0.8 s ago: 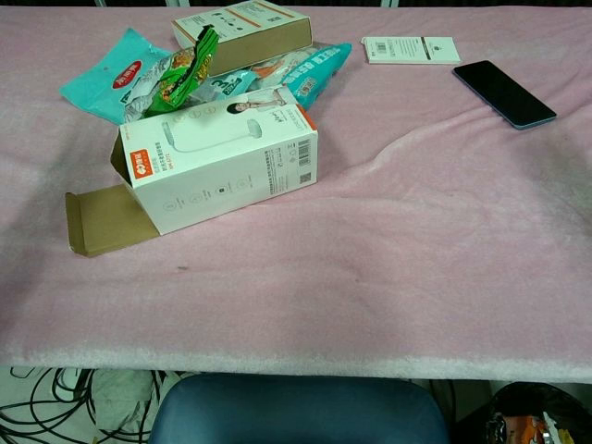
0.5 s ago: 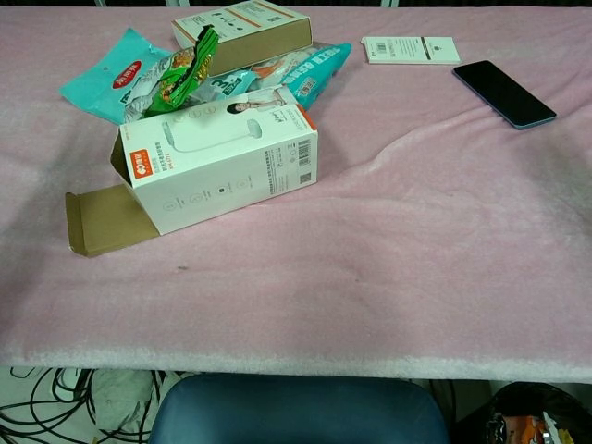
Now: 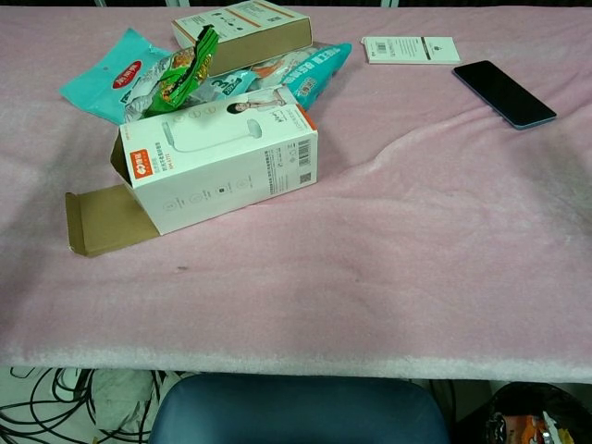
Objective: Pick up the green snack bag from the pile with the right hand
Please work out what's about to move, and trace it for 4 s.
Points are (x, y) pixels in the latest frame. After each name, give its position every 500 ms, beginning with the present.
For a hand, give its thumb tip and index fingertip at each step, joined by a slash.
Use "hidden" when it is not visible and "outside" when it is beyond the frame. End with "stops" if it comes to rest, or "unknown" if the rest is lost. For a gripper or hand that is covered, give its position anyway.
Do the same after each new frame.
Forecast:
green snack bag: (173, 80) (173, 80) (173, 80) (173, 80) (173, 80) (172, 89) (176, 48) (179, 15) hidden
white desk lamp box with open flap: (209, 165) (209, 165) (209, 165) (209, 165) (209, 165) (209, 165) (212, 176) (215, 184) (215, 184)
five-fingered robot hand: outside outside (370, 30)/(348, 0) (255, 55)/(237, 0) (231, 100)/(189, 26) (217, 102)/(162, 68) outside outside outside

